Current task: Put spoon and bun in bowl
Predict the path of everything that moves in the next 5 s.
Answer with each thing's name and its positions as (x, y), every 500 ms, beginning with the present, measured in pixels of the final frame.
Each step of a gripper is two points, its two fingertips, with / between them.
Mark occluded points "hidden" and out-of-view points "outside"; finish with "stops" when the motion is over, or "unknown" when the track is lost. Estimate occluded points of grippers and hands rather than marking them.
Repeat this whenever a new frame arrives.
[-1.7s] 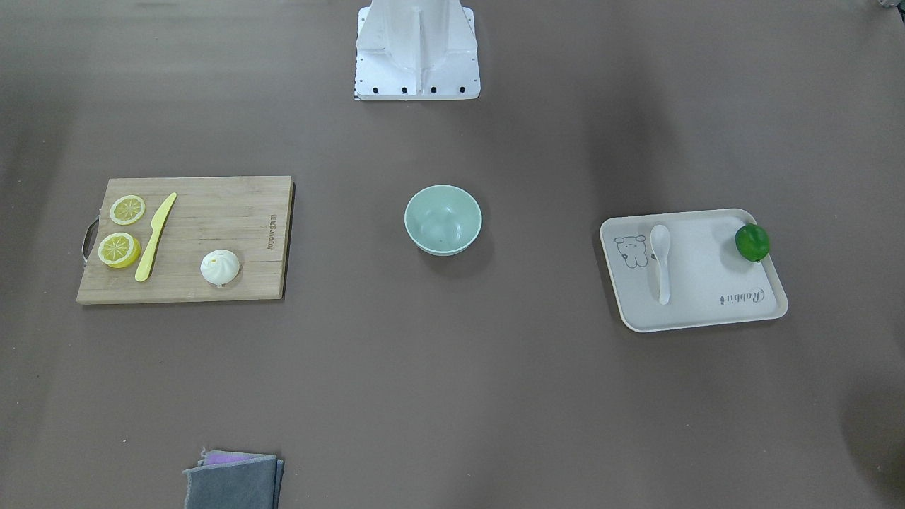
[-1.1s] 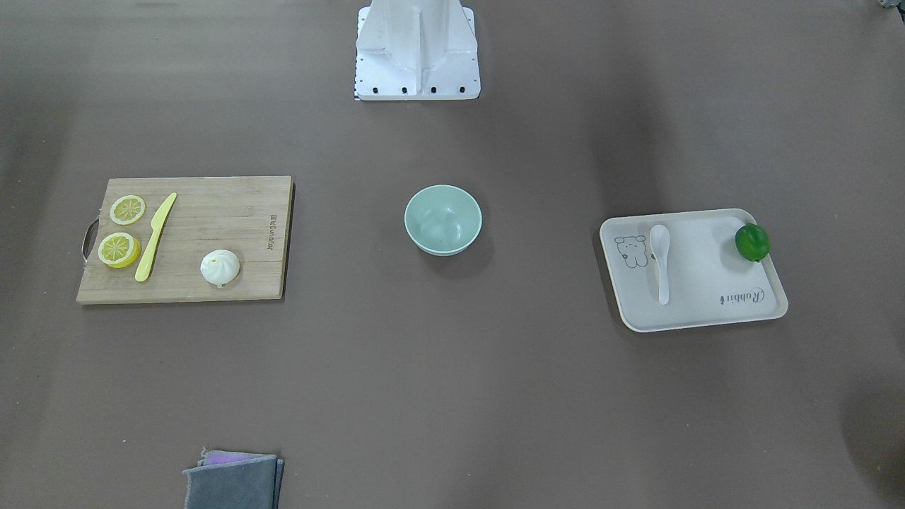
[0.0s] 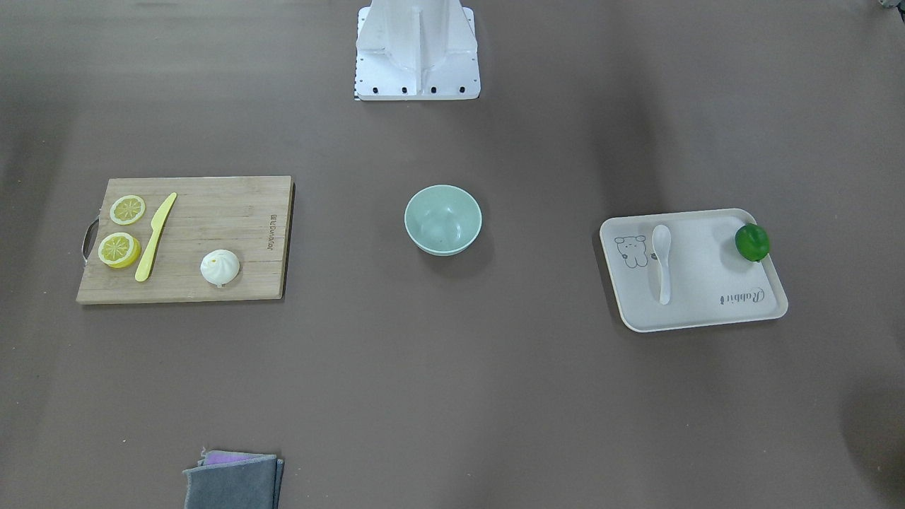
white spoon: (662, 262) (662, 262) (662, 262) (662, 262) (662, 262) (657, 262) (620, 262) (532, 240) (423, 209) (435, 223) (439, 232)
robot's left gripper: outside outside/(886, 138) (818, 226)/(773, 214) (728, 265)/(681, 252) (686, 276)/(653, 267) (670, 276)/(653, 271) (637, 274)/(629, 272) (510, 244)/(501, 241) (422, 217)/(413, 214) (431, 230)/(422, 226) (451, 237)/(423, 225)
robot's right gripper: outside outside outside (59, 213)/(1, 231) (137, 221)/(83, 239) (164, 223)/(117, 240) (168, 228)/(137, 239) (209, 235)/(177, 246) (220, 245)/(185, 255) (220, 250)/(174, 262) (222, 253)/(172, 266)

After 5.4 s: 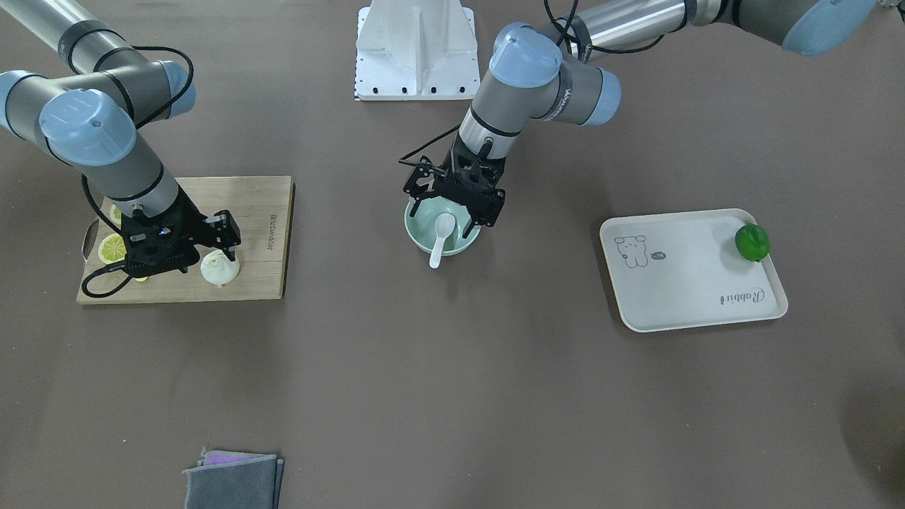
white bun: (219, 267) (237, 266) (255, 264) (282, 260) (366, 238) (449, 217) (459, 219) (456, 225) stops
robot's left gripper: (462, 235)/(414, 215) (473, 244)/(423, 224) (553, 252)/(502, 231) (745, 244)/(695, 216) (793, 239)/(744, 211) (796, 241)/(747, 213) (804, 247)/(754, 222) (870, 249)/(815, 225) outside outside outside
robot's right gripper: (232, 258)/(186, 270) (233, 261)/(203, 269) (238, 263)/(230, 265) (355, 241)/(347, 242) (443, 218)/(438, 219) (450, 214)/(422, 218) (317, 200)/(263, 209) (152, 213)/(90, 227) outside outside outside

